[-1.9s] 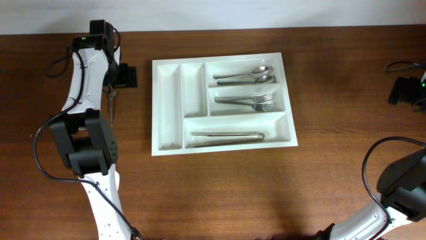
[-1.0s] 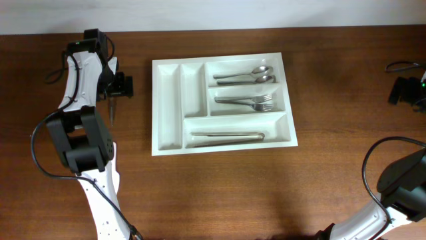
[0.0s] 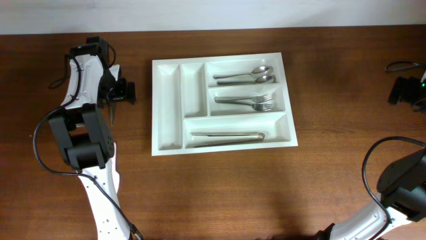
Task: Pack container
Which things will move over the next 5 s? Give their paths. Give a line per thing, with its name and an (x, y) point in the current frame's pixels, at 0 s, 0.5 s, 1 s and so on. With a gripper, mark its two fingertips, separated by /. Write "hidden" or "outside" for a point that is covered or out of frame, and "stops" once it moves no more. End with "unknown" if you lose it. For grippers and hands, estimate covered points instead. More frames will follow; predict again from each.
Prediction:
small metal teaspoon: (112, 107) (112, 107) (112, 107) (112, 107) (112, 107) (112, 107) (113, 107) (115, 107) (116, 107) (124, 102) (143, 90)
robot's left gripper: (105, 107)/(133, 103) (105, 107)/(133, 103) (104, 108)/(133, 104) (104, 109)/(132, 105) (103, 109)/(131, 106) (104, 110)/(132, 107) (108, 109)/(128, 107) (115, 107)/(121, 106) (118, 106)/(118, 106) (117, 104)/(117, 104) (142, 82)/(142, 82)

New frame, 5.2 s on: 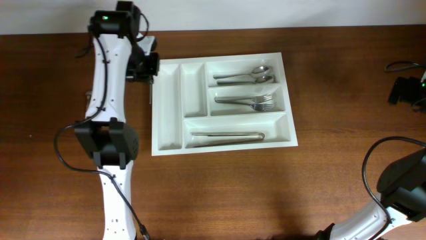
small metal teaspoon: (151, 85) (167, 97) (171, 105) stops
robot's left gripper: (155, 82)/(155, 82) (167, 94)/(167, 94) (173, 103)/(174, 103) (162, 90)/(178, 89) (99, 80)/(127, 76) (59, 88)/(88, 84) (68, 94)/(97, 92) (74, 106)/(103, 102) (78, 109)/(106, 104) stops

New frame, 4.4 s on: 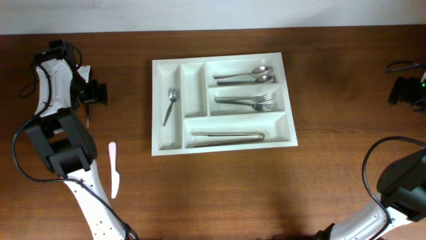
small metal teaspoon: (89, 108) (89, 108) (89, 108) (91, 109) (93, 99) (95, 87) (125, 81) (164, 82) (168, 90) (170, 93) (170, 93)
robot's left gripper: (77, 108)/(106, 104) (79, 108)/(107, 103) (79, 112)/(107, 107) (89, 110)/(98, 109) (94, 110)/(94, 110) (93, 102)/(93, 102) (136, 72)/(136, 72) (169, 85)/(169, 85) (166, 94)/(173, 94) (138, 74)/(164, 73) (105, 62)/(142, 61)

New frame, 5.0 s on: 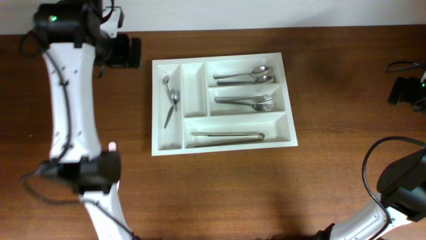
robot's left gripper: (105, 62)/(142, 61) (89, 140)/(128, 133) (86, 160)/(119, 146) (84, 147)/(116, 139) (96, 162)/(126, 153) (97, 162)/(127, 154) (97, 162)/(127, 153) (98, 165)/(128, 157) (95, 168)/(125, 160) (94, 165)/(125, 159) (96, 162)/(124, 158)

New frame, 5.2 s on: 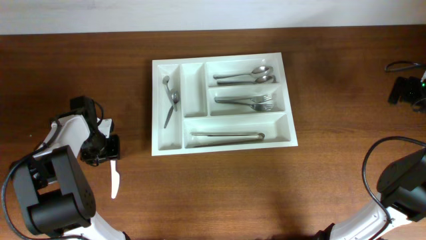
pale pink plastic knife: (114, 170) (111, 170) (113, 154) (152, 89) (196, 84) (198, 90) (193, 82) (193, 88) (198, 93) stops
robot's left gripper: (102, 162)/(118, 159) (109, 161)/(111, 161) (110, 146)/(113, 145) (151, 79)/(154, 80) (193, 74)/(197, 74) (195, 78)/(198, 77) (189, 72)/(192, 71) (189, 78)/(192, 78) (180, 76)/(202, 75) (152, 38)/(187, 41) (103, 74)/(149, 76)

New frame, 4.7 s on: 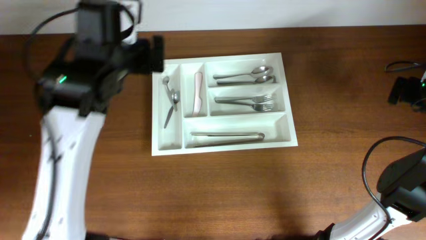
robot's left gripper: (122, 43)/(163, 46) (87, 97)/(137, 98) (70, 185)/(120, 186) (90, 195)/(134, 191) (122, 144)/(159, 152) (126, 150)/(160, 161) (122, 147)/(158, 157) (109, 150)/(146, 154) stops

